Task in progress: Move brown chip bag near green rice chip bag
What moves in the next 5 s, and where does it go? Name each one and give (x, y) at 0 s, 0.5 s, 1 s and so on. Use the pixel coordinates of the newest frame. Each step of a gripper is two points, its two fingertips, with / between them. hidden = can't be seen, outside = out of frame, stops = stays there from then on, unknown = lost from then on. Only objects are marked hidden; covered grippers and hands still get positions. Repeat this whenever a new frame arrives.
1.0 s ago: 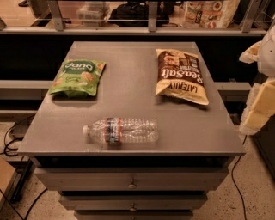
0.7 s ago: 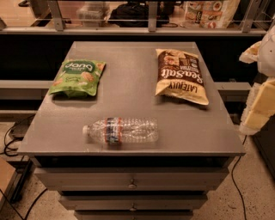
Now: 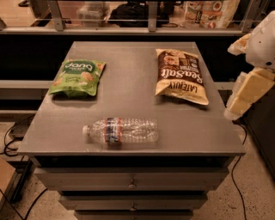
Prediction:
brown chip bag: (181, 76) (181, 76) (181, 76) (181, 76) (181, 76) (181, 76) (180, 74) (179, 70) (177, 67) (160, 50) (145, 46)
robot gripper: (230, 117)/(228, 106) (220, 109)/(218, 99) (208, 103)/(208, 95) (196, 99)/(196, 91) (184, 94)/(185, 87) (177, 96)/(179, 88) (174, 91)/(176, 85) (174, 83)/(175, 79) (176, 67)/(177, 64) (161, 43)/(162, 41) (144, 37)/(146, 34)

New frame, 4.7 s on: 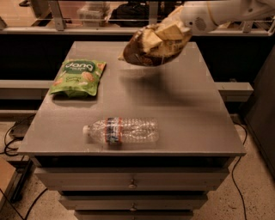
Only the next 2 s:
brown chip bag: (155, 45) (140, 47) (125, 49) (122, 58) (119, 70)
robot gripper: (156, 35)/(157, 33) (139, 37)/(140, 35) (122, 39)/(124, 37) (121, 52)/(123, 49) (119, 69)/(122, 62)

